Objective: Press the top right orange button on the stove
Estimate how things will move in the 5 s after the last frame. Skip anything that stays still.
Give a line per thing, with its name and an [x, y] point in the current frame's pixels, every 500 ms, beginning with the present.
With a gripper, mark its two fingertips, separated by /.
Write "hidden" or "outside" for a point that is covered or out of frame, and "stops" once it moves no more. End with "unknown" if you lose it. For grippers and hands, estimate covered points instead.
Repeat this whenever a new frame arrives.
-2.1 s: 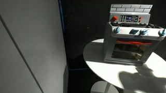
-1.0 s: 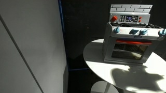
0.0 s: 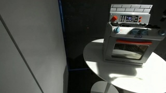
black robot gripper: [161, 21]/[165, 22] [155, 19]/[165, 21] [151, 18]/[163, 19] [150, 17]/[162, 19] [150, 18]/[162, 19] [149, 18]/[162, 20] [148, 19]/[160, 20] [146, 19]/[159, 20] [145, 19]/[157, 20] [144, 19]/[156, 20] [143, 19]/[155, 20]

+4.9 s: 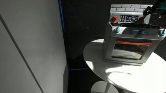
black robot gripper: [143, 19]/[155, 20] [143, 19]/[155, 20] [142, 18]/[154, 20] [141, 18]/[154, 20] [141, 18]/[153, 20] [140, 18]/[153, 20] [141, 18]/[153, 19] [142, 18]/[155, 18] [147, 18]/[159, 19] [162, 15]/[165, 17] outside

